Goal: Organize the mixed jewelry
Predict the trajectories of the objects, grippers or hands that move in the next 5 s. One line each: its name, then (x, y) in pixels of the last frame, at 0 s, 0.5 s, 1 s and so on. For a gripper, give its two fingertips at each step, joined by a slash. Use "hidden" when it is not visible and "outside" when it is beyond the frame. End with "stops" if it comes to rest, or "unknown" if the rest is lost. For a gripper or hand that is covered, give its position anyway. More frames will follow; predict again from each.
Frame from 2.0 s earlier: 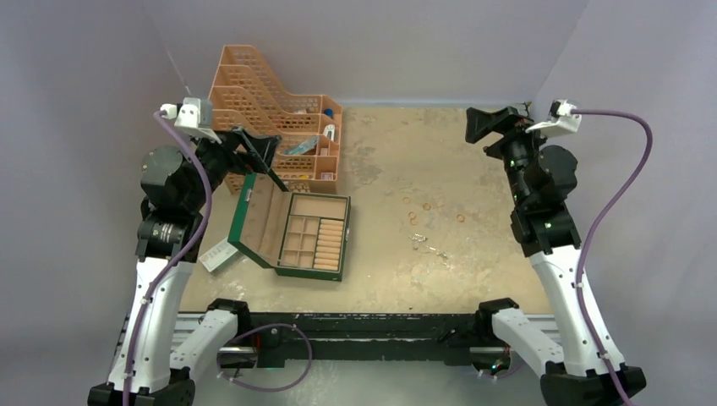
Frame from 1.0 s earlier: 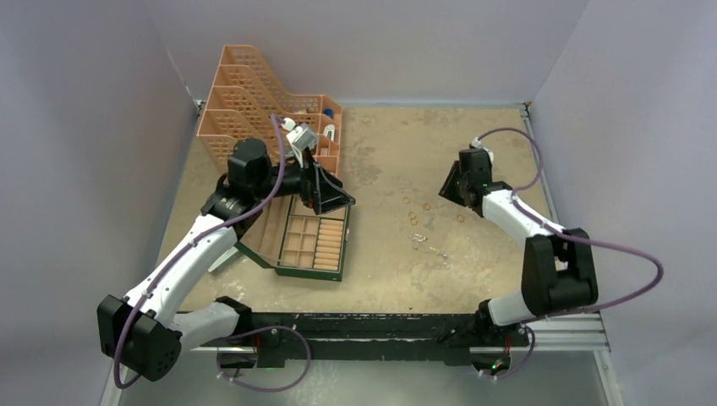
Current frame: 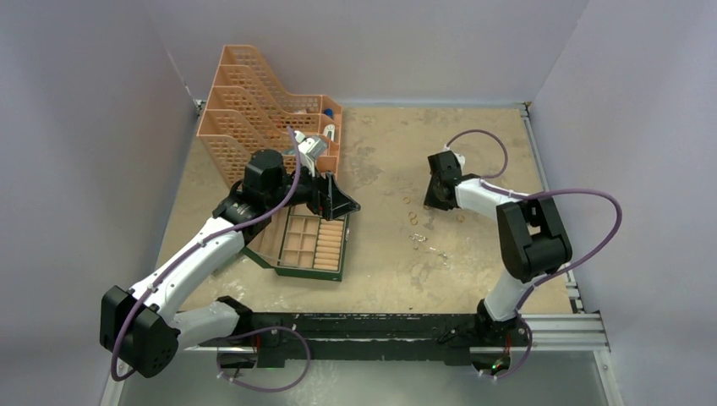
robot's left gripper: (344, 193)/(359, 205) (342, 192)/(358, 203) (340, 193)/(357, 203) (340, 193)/(357, 203) (342, 201)/(360, 206) (343, 211)/(362, 209) (360, 211)/(375, 206) stops
robot's right gripper: (429, 203)/(434, 204) (431, 202)/(435, 203) (429, 204)/(432, 204) (429, 204)/(429, 204) (423, 199)/(423, 199) (415, 193)/(415, 193) (411, 193)/(412, 193) (424, 208)/(430, 210) (421, 209)/(424, 210) stops

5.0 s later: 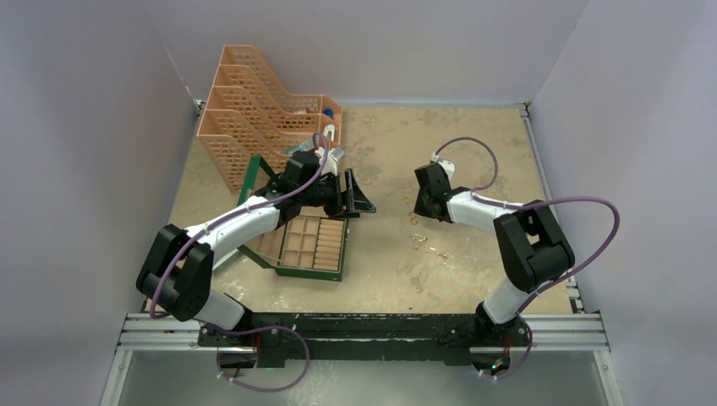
gold ring: hidden hidden hidden (364, 206) (360, 213) (357, 212) (357, 211) (357, 201) (354, 196) (350, 184) (347, 176)
robot's left gripper: (361, 214)/(375, 209) (359, 210)/(373, 205) (348, 195)/(363, 185) (351, 199)/(361, 190) (356, 204)/(363, 197) (357, 206)/(360, 202) (360, 207)/(360, 206) (354, 200)/(354, 199) (353, 193)/(353, 193) (347, 180)/(348, 180) (341, 165)/(341, 165)
robot's right gripper: (422, 209)/(422, 209) (406, 190)/(406, 190) (376, 196)/(376, 196) (366, 204)/(366, 204) (360, 212)/(360, 212) (358, 212)/(358, 212) (357, 213)/(357, 213) (352, 216)/(362, 198) (358, 196)/(371, 189) (361, 182)/(364, 184) (351, 173)/(348, 178)

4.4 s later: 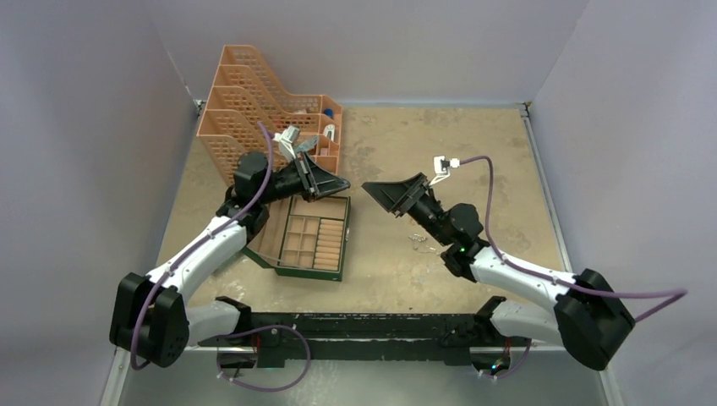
gold ring: (351, 185) (347, 177) (344, 170) (343, 168) (344, 168) (343, 168) (343, 170) (343, 170) (344, 175) (346, 181) hidden
robot's left gripper: (348, 183)/(349, 182) (341, 166)/(341, 165) (341, 165)/(341, 165) (340, 165)/(341, 165) (341, 164)/(341, 164) (341, 164)/(341, 164) (340, 168)/(340, 167) (340, 167)/(340, 167) (340, 167)/(340, 167) (314, 179)/(323, 170) (252, 159)/(275, 153)
robot's right gripper: (363, 183)/(367, 184) (352, 173)/(351, 178) (348, 170)/(346, 173) (347, 170)/(344, 175) (348, 168)/(345, 173) (347, 168)/(345, 173) (346, 167)/(345, 170) (344, 169)/(343, 172) (345, 172)/(345, 172) (348, 184)/(348, 184) (324, 187)/(324, 187)

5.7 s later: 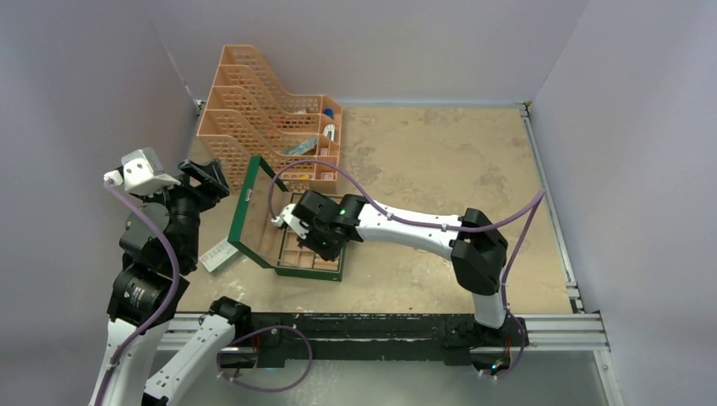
robot's left gripper: (188, 170)/(216, 158) (188, 171)/(218, 159) (188, 170)/(218, 158) (189, 170)/(219, 158) (196, 168)/(226, 158) (217, 167)/(246, 159) (224, 167)/(252, 159) stops
robot's right gripper: (325, 256)/(325, 256) (329, 258)/(329, 258) (330, 257)/(330, 257) (328, 258)/(328, 258) (321, 264)/(330, 247) (324, 262)/(328, 259) (320, 257)/(328, 254) (319, 257)/(327, 255) (317, 256)/(324, 254) (314, 257)/(321, 254) (322, 221)/(335, 220)

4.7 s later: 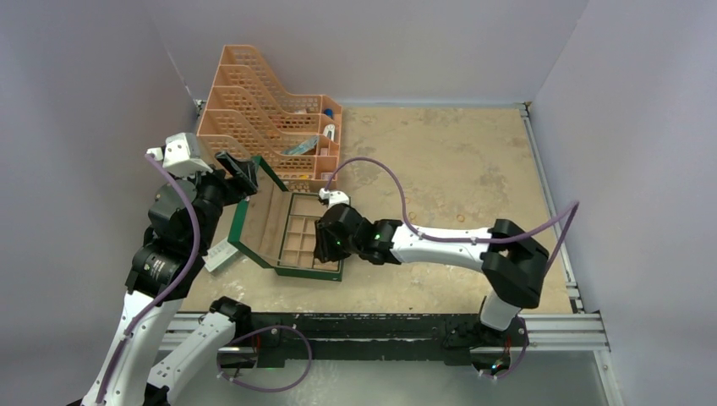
gold ring: (411, 214) hidden hidden (411, 214) (411, 214) (411, 214) (411, 214) (411, 214) hidden (355, 202) (354, 204)
robot's left gripper: (225, 167)/(254, 160) (245, 170)/(274, 169) (295, 201)/(314, 220) (303, 214)/(319, 235) (308, 212)/(324, 229) (308, 214)/(325, 227) (309, 212)/(327, 224) (309, 212)/(327, 223) (313, 213)/(330, 218) (324, 205)/(340, 197) (331, 178)/(345, 173)
robot's right gripper: (315, 253)/(324, 250) (368, 197)/(377, 200) (411, 196)/(426, 206) (414, 210)/(425, 212) (409, 204)/(416, 204) (409, 208)/(415, 208) (408, 209)/(412, 209) (408, 210)/(408, 210) (397, 193)/(397, 193) (363, 194)/(363, 194) (354, 210)/(354, 210)

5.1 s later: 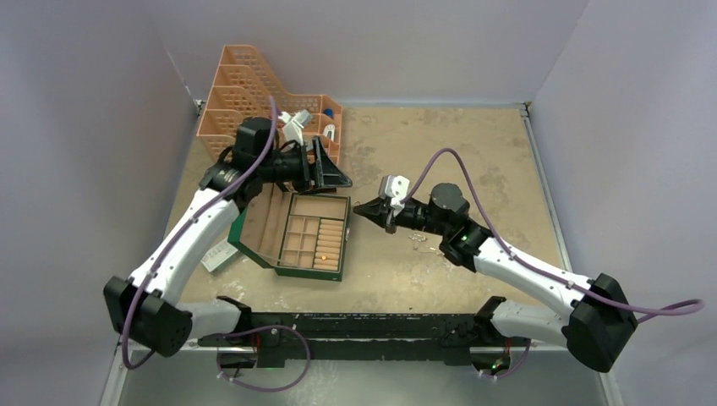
gold ring: (354, 205) (354, 204) (353, 207) (352, 208) (352, 208) (353, 202) (347, 181) (343, 159) stops
robot's left gripper: (337, 187)/(351, 182) (350, 203)/(354, 201) (352, 201)/(355, 200) (351, 206)/(354, 204) (353, 207)/(354, 207) (351, 202)/(352, 202) (344, 177)/(344, 177) (339, 160)/(340, 159) stops
robot's right gripper: (353, 208)/(353, 208) (352, 207)/(352, 207) (351, 212)/(351, 212) (350, 213)/(350, 213) (350, 214)/(350, 214) (353, 221)/(358, 201) (354, 189)/(367, 175) (352, 167)/(353, 170) (350, 159)/(347, 162) stops

